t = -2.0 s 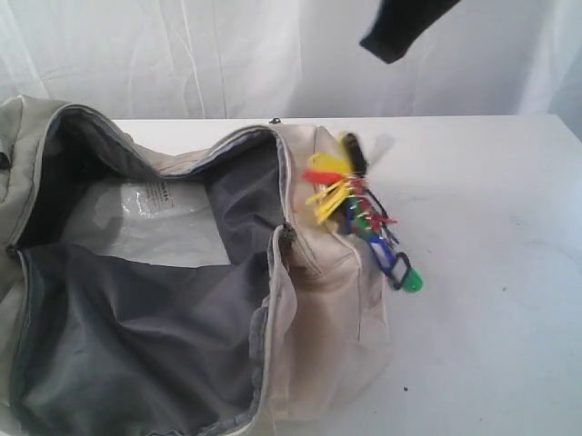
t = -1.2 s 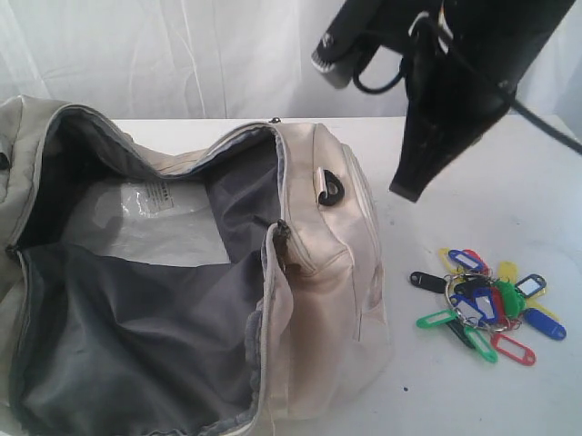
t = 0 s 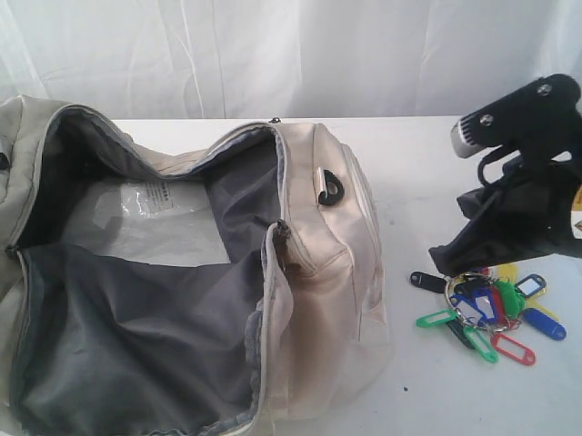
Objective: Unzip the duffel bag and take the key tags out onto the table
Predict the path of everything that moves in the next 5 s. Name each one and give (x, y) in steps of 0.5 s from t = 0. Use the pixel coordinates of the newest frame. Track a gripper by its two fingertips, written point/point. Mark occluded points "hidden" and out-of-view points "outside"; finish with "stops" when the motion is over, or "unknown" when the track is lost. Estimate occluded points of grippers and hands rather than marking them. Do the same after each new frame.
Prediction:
robot's right gripper: (466, 203)/(466, 203) (505, 204)/(505, 204) (520, 256)/(520, 256) (521, 262)/(521, 262) stops

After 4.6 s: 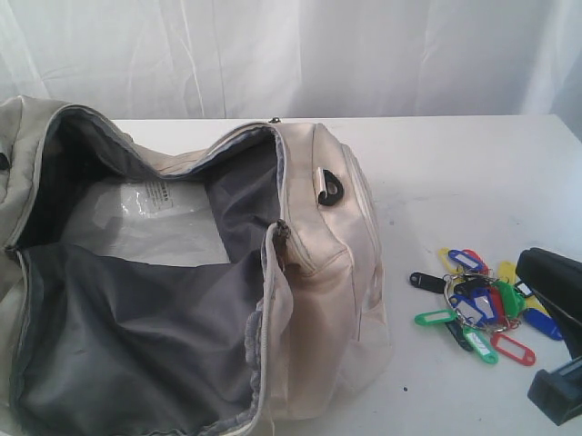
robot's right gripper: (522, 263)/(522, 263) (522, 264)/(522, 264) (522, 264)/(522, 264) outside outside outside outside outside outside stops

